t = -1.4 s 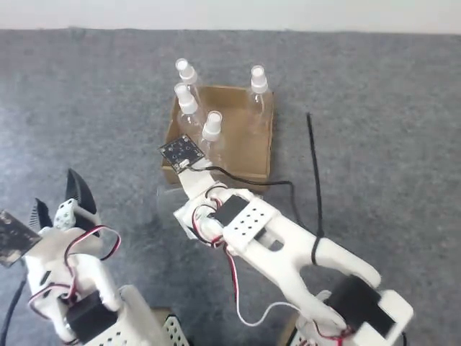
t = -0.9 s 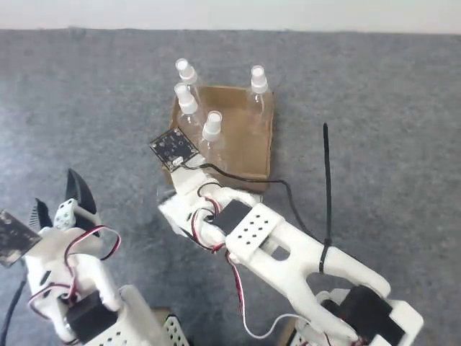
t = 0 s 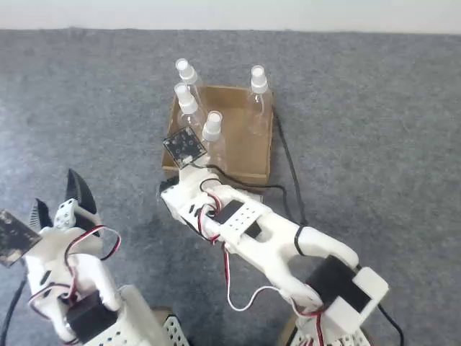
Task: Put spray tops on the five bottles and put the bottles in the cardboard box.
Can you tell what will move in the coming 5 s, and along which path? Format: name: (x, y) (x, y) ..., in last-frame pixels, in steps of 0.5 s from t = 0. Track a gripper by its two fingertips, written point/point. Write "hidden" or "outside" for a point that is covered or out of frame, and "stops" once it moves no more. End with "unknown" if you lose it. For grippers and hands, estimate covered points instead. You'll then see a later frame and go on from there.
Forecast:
clear plastic bottle: (196, 200) (209, 211) (222, 222) (235, 232) (240, 235) (245, 238) (247, 238) (253, 236) (254, 234) (250, 232) (260, 226)
white spray top with tube: (241, 199) (250, 199) (259, 200) (268, 200) (269, 200) (270, 199) (270, 199) (263, 190) hidden (231, 149) (231, 149)
right gripper: (169, 182)/(181, 213) (187, 197)/(200, 223) (204, 211)/(220, 234) (222, 226)/(239, 244) (228, 226)/(247, 242) (235, 226)/(255, 240) (236, 228)/(257, 239) (241, 229)/(265, 234) (241, 234)/(267, 232) (239, 243)/(265, 232) (252, 249)/(275, 230)

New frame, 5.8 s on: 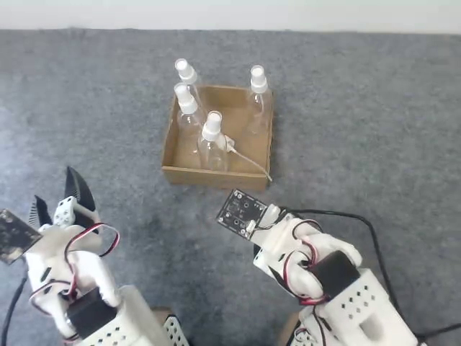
right gripper: (256, 245)/(281, 228) (256, 231)/(279, 216) (254, 186)/(268, 178) (250, 174)/(263, 166) (246, 162)/(259, 154) (241, 160)/(253, 151) (233, 159)/(244, 150) (230, 157)/(241, 149) (231, 157)/(241, 150) (240, 159)/(249, 151) (239, 159)/(248, 152)

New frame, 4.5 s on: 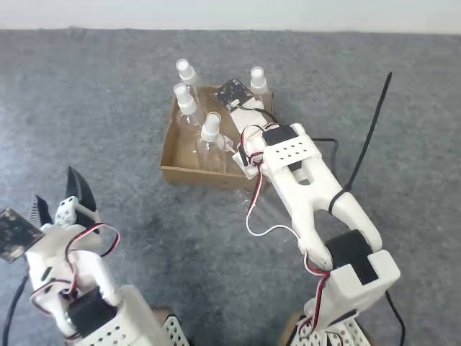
left gripper: (36, 195)/(70, 167) (36, 195)/(70, 167) (36, 195)/(70, 167) (36, 195)/(70, 167) (36, 195)/(70, 167) (36, 195)/(70, 167) (35, 195)/(69, 167) (48, 186)/(84, 162) (92, 169)/(132, 161) (154, 167)/(188, 176) (210, 173)/(236, 191)
right gripper: (240, 159)/(249, 151) (239, 159)/(248, 152) (239, 159)/(249, 153) (247, 161)/(257, 155) (258, 166)/(268, 160) (285, 183)/(295, 177) (311, 199)/(322, 195) (334, 204)/(345, 200) (354, 200)/(364, 197) (372, 199)/(382, 197) (373, 199)/(383, 197)

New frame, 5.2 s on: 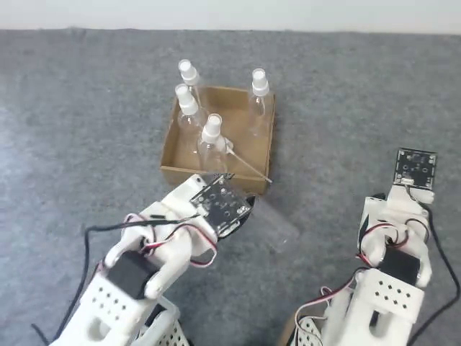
left gripper: (232, 175)/(255, 197) (254, 177)/(271, 205) (256, 173)/(271, 203) (257, 169)/(272, 201) (259, 170)/(273, 200) (262, 174)/(272, 199) (264, 174)/(272, 193) (266, 175)/(272, 189) (266, 176)/(271, 186) (267, 174)/(272, 184) (267, 172)/(273, 183)

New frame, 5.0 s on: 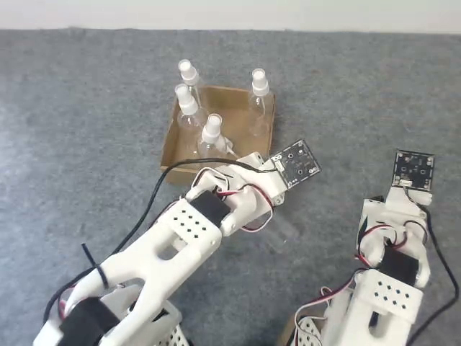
left gripper: (267, 172)/(273, 183) (258, 165)/(277, 185) (258, 168)/(275, 189) (260, 171)/(271, 188) (263, 173)/(270, 185) (265, 173)/(271, 182) (265, 167)/(276, 181) (263, 163)/(280, 179) (264, 165)/(274, 177) (264, 167)/(269, 174) (260, 156)/(264, 161)

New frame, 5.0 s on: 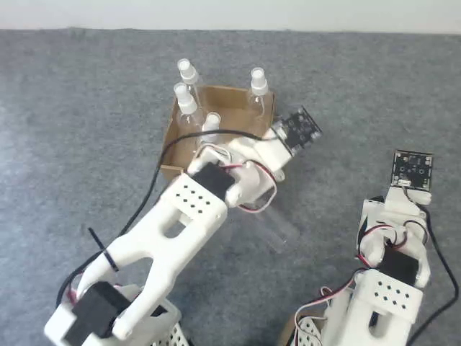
left gripper: (260, 156)/(264, 161) (256, 146)/(261, 151) (254, 144)/(258, 150) (230, 152)/(234, 157) (206, 160)/(210, 165) (172, 175)/(177, 179) (132, 194)/(137, 198) (92, 213)/(97, 217) (86, 225)/(92, 231) (100, 222)/(108, 230) (120, 213)/(128, 227)

